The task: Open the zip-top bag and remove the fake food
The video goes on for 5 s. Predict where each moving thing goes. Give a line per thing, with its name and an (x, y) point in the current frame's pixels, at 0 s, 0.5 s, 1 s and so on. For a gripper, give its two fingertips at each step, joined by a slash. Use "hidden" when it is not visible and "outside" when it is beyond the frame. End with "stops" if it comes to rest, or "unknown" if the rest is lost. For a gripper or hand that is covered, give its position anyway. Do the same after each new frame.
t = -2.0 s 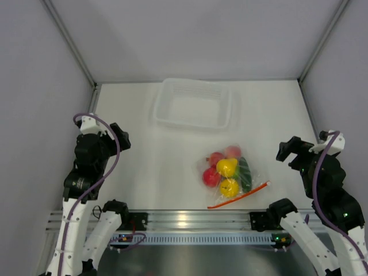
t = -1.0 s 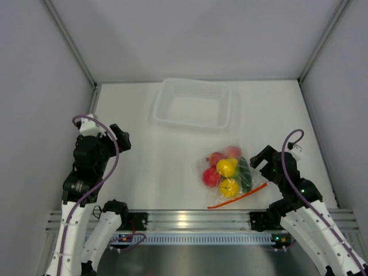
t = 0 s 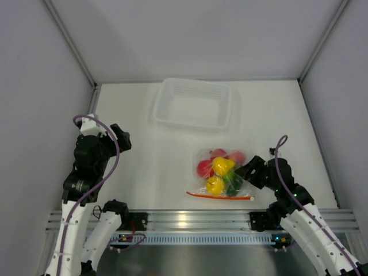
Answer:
clear zip-top bag with orange seal: (222, 174) (219, 178) (215, 180) (212, 176) (218, 162) (224, 153) (226, 151) (224, 152) (222, 157) (217, 165) (216, 175)
yellow apple: (215, 185) (211, 186) (204, 187) (202, 185) (209, 175) (211, 165) hidden hidden hidden (190, 177) (191, 177)
green cucumber: (236, 182) (232, 189) (225, 192) (222, 185) (226, 167) (224, 156) (223, 153) (221, 153) (221, 155) (223, 162) (225, 173)
yellow pear: (223, 166) (223, 169) (219, 174) (213, 169) (216, 158) (218, 148) (218, 145) (217, 145) (217, 145) hidden hidden
red apple: (205, 169) (206, 168) (204, 167) (198, 167) (208, 160) hidden hidden hidden hidden (204, 180) (204, 184)
red pomegranate: (218, 156) (222, 158) (222, 160) (214, 155) (220, 146) hidden hidden hidden hidden hidden hidden
pink peach: (236, 159) (239, 165) (237, 168) (230, 161) (234, 144) (240, 137) (241, 138) (239, 144) (238, 152) (238, 164) (239, 179)
light green lime: (228, 175) (227, 179) (224, 182) (218, 178) hidden (233, 155) (233, 155) (231, 157) (228, 161) (221, 172) (218, 184)
robot's left gripper: (107, 140)/(128, 134) (107, 140)/(128, 133) (107, 140)/(128, 134) (117, 140)/(137, 135) (153, 147)/(169, 149) (203, 165)/(216, 187) (208, 156)/(224, 175) (194, 147)/(212, 164) (206, 154)/(207, 156) (211, 155)/(211, 155) (212, 164)/(212, 164)
robot's right gripper: (236, 171)/(245, 176) (233, 179)/(242, 183) (231, 189)/(236, 192) (231, 181)/(231, 181) (234, 157)/(234, 157) (231, 145)/(231, 145) (228, 141)/(228, 141) (227, 142)/(227, 142) (225, 141)/(226, 142) (224, 145)/(233, 144) (231, 164)/(236, 149)

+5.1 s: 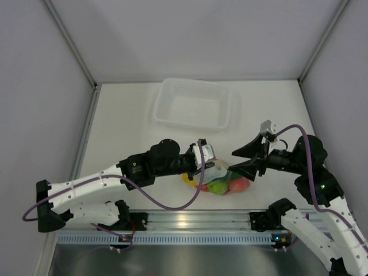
clear zip-top bag with orange seal: (216, 177) (218, 183) (217, 183) (219, 184) (219, 183) (220, 182) (221, 182) (221, 181) (221, 179) (221, 179) (226, 177)
yellow apple: (191, 177) (193, 181) (193, 182) (195, 180) (195, 179) (197, 180) (199, 181) (198, 180) (197, 179) (198, 178) (203, 174)
green cucumber: (226, 176) (230, 183) (230, 183) (230, 185) (230, 184) (232, 182) (234, 182) (234, 181) (233, 179) (234, 179) (241, 179)
yellow pear: hidden hidden hidden hidden hidden (214, 173) (215, 175) (215, 174) (214, 174) (215, 172) (222, 168)
pink peach: (239, 183) (241, 191) (241, 191) (241, 194) (240, 194) (242, 190) (244, 190) (244, 189) (244, 187) (244, 187) (249, 188)
light green lime: (218, 186) (219, 192) (219, 193) (219, 193) (218, 192) (221, 192) (223, 192) (223, 191) (223, 189) (223, 189) (228, 188)
robot's left gripper: (214, 164)/(214, 165) (214, 170)/(214, 170) (214, 171)/(214, 171) (216, 170)/(216, 170) (214, 161)/(216, 175) (213, 147)/(217, 171) (220, 151)/(222, 167) (223, 158)/(223, 167) (224, 161)/(224, 165) (223, 162)/(223, 163) (211, 158)/(211, 159)
robot's right gripper: (228, 166)/(231, 153) (217, 172)/(217, 166) (217, 168)/(218, 166) (218, 168)/(218, 167) (218, 166)/(218, 166) (219, 164)/(220, 164) (223, 166)/(223, 166) (224, 163)/(224, 163) (224, 164)/(224, 163) (224, 163)/(224, 163) (235, 157)/(235, 156)

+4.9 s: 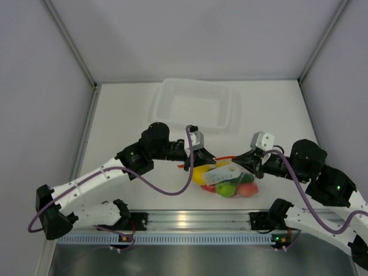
clear zip-top bag with orange seal: (224, 177) (234, 175) (243, 179) (245, 181) (243, 187) (242, 188) (243, 189) (241, 186) (240, 187) (233, 180) (212, 162)
yellow apple: (201, 175) (211, 172) (220, 174) (223, 176) (220, 185) (219, 187) (220, 190) (219, 185) (218, 185) (214, 182) (205, 173)
green cucumber: (239, 179) (249, 176) (261, 182) (262, 184) (259, 188) (258, 189) (258, 189) (257, 187) (257, 187) (246, 183) (220, 167)
yellow pear: (220, 168) (230, 166) (240, 168) (244, 170) (239, 177) (238, 179) (238, 180) (238, 177) (237, 178) (231, 171) (212, 157)
red apple: (210, 185) (219, 182) (226, 187) (231, 189) (230, 195) (230, 197) (232, 199) (229, 194) (227, 195) (220, 186) (199, 167)
pink peach: (247, 189) (258, 185) (267, 194) (271, 195) (269, 196) (269, 196) (270, 196) (267, 195) (266, 196) (257, 186) (242, 167)
light green lime: (226, 189) (236, 186) (245, 192) (248, 194) (247, 198) (247, 199) (249, 200) (246, 197) (245, 198) (243, 198) hidden
robot's left gripper: (215, 159)/(215, 160) (202, 160)/(202, 161) (198, 165)/(198, 166) (198, 162)/(200, 171) (207, 144)/(213, 162) (220, 159)/(222, 172) (222, 161)/(224, 175) (222, 158)/(223, 172) (222, 159)/(223, 172) (225, 169)/(225, 169) (207, 138)/(207, 138)
robot's right gripper: (232, 158)/(232, 158) (248, 154)/(248, 154) (261, 159)/(261, 159) (258, 162)/(258, 162) (250, 169)/(250, 169) (250, 171)/(250, 171) (250, 171)/(250, 170) (249, 169)/(249, 169) (249, 170)/(249, 170) (248, 168)/(248, 168) (245, 144)/(252, 140)

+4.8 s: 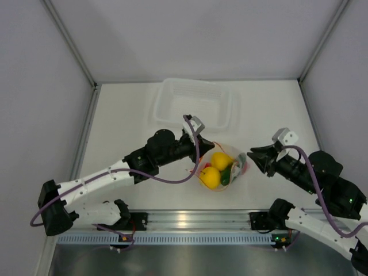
clear zip-top bag with orange seal: (221, 167) (195, 153) (191, 154) (191, 156) (191, 157) (191, 159) (193, 159) (197, 160) (201, 161) (200, 162) (198, 163)
yellow apple: (210, 177) (194, 164) (193, 163) (194, 163) (194, 162) (193, 164) (197, 163) (200, 165) (206, 170) (205, 173) (202, 174)
green cucumber: (227, 174) (206, 153) (198, 148) (194, 146) (193, 146) (192, 149) (195, 149) (201, 151) (204, 150) (204, 150) hidden
yellow pear: (221, 161) (193, 147) hidden hidden hidden hidden (185, 153) hidden (197, 157) (195, 157) (194, 159)
red apple: (208, 168) (180, 165) (178, 169) (180, 172) (180, 173) (180, 175) (184, 175) (186, 174) (189, 175) (187, 175) (184, 172)
robot's left gripper: (214, 145)/(214, 145) (188, 126)/(188, 126) (182, 132)/(182, 132) (184, 136)/(184, 136) (184, 138)/(184, 138) (182, 139)/(182, 139) (182, 144)/(182, 144) (193, 141)/(193, 141) (200, 143)/(200, 143) (197, 140)/(197, 140) (197, 141)/(197, 141)
robot's right gripper: (247, 151)/(250, 148) (223, 144)/(234, 142) (206, 151)/(215, 151) (201, 157)/(212, 155) (209, 155)/(219, 154) (211, 154)/(219, 153) (223, 148)/(224, 148) (218, 147)/(221, 146) (206, 159)/(208, 157) (198, 166)/(201, 162) (195, 171)/(197, 167)

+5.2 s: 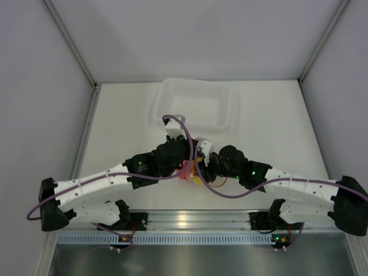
clear zip-top bag with orange seal: (198, 163) (198, 163) (200, 162) (201, 163) (198, 162) (196, 163) (195, 164) (191, 163) (194, 162) (198, 162) (197, 162)
yellow apple: (201, 175) (202, 174) (204, 170) (206, 165) (208, 138) (209, 115) (208, 116) stops
green cucumber: hidden hidden (207, 154) (209, 158) (208, 163) (205, 163) (203, 164) (200, 163) (202, 162) (206, 163) (211, 162)
yellow pear: (194, 160) (194, 161) (198, 157) (198, 157) (193, 159) (190, 159) (189, 159) (186, 157) (187, 156) (190, 158) (193, 161)
red apple: (185, 171) (185, 172) (186, 173) (186, 173) (185, 174) (184, 175) (181, 175) (177, 171) (178, 171) (182, 172) (186, 174)
light green lime: hidden hidden hidden hidden (201, 167) (199, 167) (197, 168) (193, 168) (194, 167) (198, 167) hidden
robot's left gripper: (197, 141)/(197, 141) (196, 142)/(196, 142) (196, 144)/(196, 144) (192, 144)/(193, 144) (181, 148)/(182, 148) (180, 150)/(180, 150) (181, 151)/(181, 151) (186, 145)/(186, 145) (192, 144)/(193, 144) (201, 145)/(201, 145) (206, 150)/(206, 150)
robot's right gripper: (193, 173)/(195, 169) (194, 170)/(194, 170) (200, 161)/(201, 161) (202, 161)/(202, 160) (210, 122)/(210, 122) (211, 102)/(211, 102) (202, 106)/(210, 104) (211, 108)/(217, 106) (204, 156)/(206, 154) (202, 159)/(205, 158) (205, 157)/(211, 154)

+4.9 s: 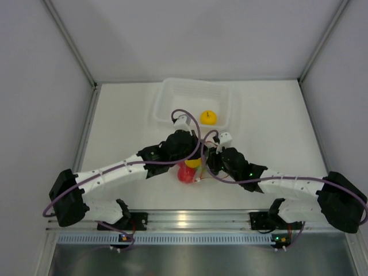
clear zip-top bag with orange seal: (198, 162) (194, 163) (195, 162) (196, 160) (193, 159) (189, 159) (186, 160) (185, 161) (184, 160) (183, 159) (181, 158)
green cucumber: (211, 162) hidden (211, 156) (211, 158) (211, 156) (215, 116) (197, 94) (191, 106) (196, 109) (200, 110) (200, 111)
yellow pear: (193, 160) (193, 161) (193, 161) (197, 167) (196, 168) (190, 168) (187, 169) stops
red apple: (186, 174) (186, 175) (184, 173) (182, 169) (179, 168) (173, 169) (169, 170) stops
pink peach: hidden hidden hidden (191, 141) (188, 140) (184, 141) (182, 142) (182, 143) (182, 143) (181, 142) (177, 141)
light green lime: hidden hidden hidden (200, 156) (196, 155) (191, 156) (188, 157) (187, 158) (186, 157) (186, 156) hidden
robot's left gripper: (206, 148)/(206, 148) (203, 149)/(203, 149) (203, 150)/(203, 150) (202, 151)/(202, 151) (191, 148)/(191, 147) (183, 151)/(183, 151) (180, 152)/(180, 152) (180, 154)/(181, 154) (183, 149)/(183, 149) stops
robot's right gripper: (206, 157)/(210, 155) (205, 159)/(214, 155) (206, 162)/(213, 159) (211, 161)/(218, 158) (216, 169)/(222, 165) (218, 133)/(226, 130) (199, 105)/(205, 103) (193, 103)/(204, 99) (204, 130)/(212, 126) (189, 164)/(196, 160) (181, 165)/(193, 162)

